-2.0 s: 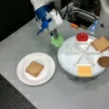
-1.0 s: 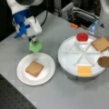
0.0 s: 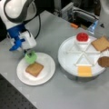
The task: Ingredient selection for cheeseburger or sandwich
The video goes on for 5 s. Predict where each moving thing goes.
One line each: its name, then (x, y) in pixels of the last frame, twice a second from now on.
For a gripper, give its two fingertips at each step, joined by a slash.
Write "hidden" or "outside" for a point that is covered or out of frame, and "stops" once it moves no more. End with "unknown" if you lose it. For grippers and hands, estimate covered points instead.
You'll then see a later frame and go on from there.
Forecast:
green lettuce leaf: (31, 58) (31, 61) (31, 63) (34, 66) (37, 69) (40, 72) stops
gripper: (30, 56)/(30, 56) (29, 59)/(29, 59) (30, 62)/(30, 62) (30, 62)/(30, 62) (31, 64)/(32, 64) (30, 65)/(34, 64) (27, 63)/(34, 63) (25, 57)/(32, 57) (28, 51)/(37, 53) (48, 48)/(60, 53) (67, 41)/(80, 47)

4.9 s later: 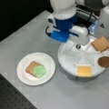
brown burger patty: (105, 62) (105, 62) (105, 62) (105, 62) (105, 62) (105, 62) (105, 62) (105, 62) (104, 63) (105, 62) (105, 57)
yellow cheese slice: (85, 71) (85, 71) (85, 71) (85, 71) (85, 71) (85, 71) (85, 71) (84, 71) (83, 71) (85, 71) (90, 70)
gripper: (64, 42)/(77, 47) (74, 42)/(87, 48) (77, 45)/(91, 52) (78, 46)/(92, 52) (76, 46)/(89, 52) (76, 46)/(89, 52) (76, 46)/(89, 52) (75, 49)/(88, 55) (75, 51)/(88, 57) (74, 51)/(88, 57) (73, 53)/(88, 55)

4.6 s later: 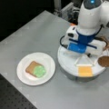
bread slice: (101, 43) hidden hidden hidden hidden hidden hidden (88, 37) stops
brown burger patty: (105, 61) (105, 56) (105, 51) (103, 47) (103, 46) (104, 47) stops
yellow cheese slice: (85, 72) (91, 70) (97, 68) (102, 65) (102, 65) (101, 66) stops
gripper: (74, 52)/(88, 56) (73, 54)/(88, 55) (74, 55)/(88, 54) (75, 57)/(88, 53) (76, 57)/(88, 52) (75, 57)/(88, 52) (74, 55)/(89, 50) (72, 50)/(88, 46) (67, 36)/(84, 38) (60, 29)/(74, 33) (56, 24)/(67, 28)

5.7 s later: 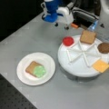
gripper: (57, 26)/(66, 29) (60, 31)/(69, 32) (61, 35)/(69, 35) (63, 37)/(70, 36) (64, 39)/(70, 37) (65, 39)/(72, 37) (65, 40)/(72, 37) (66, 40)/(73, 37) (66, 40)/(73, 37) (66, 40)/(73, 37) (67, 39)/(69, 38)

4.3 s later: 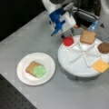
red tomato slice: (68, 41) (68, 41) (69, 41) (68, 39) (65, 35) (60, 38) (51, 45) (41, 53) (34, 60) (34, 64) (34, 66)
gripper: (67, 40)/(73, 37) (66, 40)/(71, 38) (68, 40)/(69, 39) (68, 39)/(68, 39) (64, 32)/(64, 32) (60, 37)/(60, 37) (46, 46)/(46, 46) (37, 52)/(38, 52) (33, 59)/(33, 59) (33, 64)/(34, 64) (33, 65)/(34, 65)

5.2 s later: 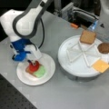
red tomato slice: (34, 66) (38, 69) (41, 72) (42, 73) stops
gripper: (34, 65)/(34, 65) (32, 65)/(35, 65) (30, 64)/(38, 65) (30, 63)/(38, 64) (30, 59)/(38, 61) (40, 53)/(49, 58) (53, 50)/(64, 56) (66, 49)/(77, 56) (74, 45)/(85, 52) (76, 44)/(87, 52) (78, 46)/(90, 54)

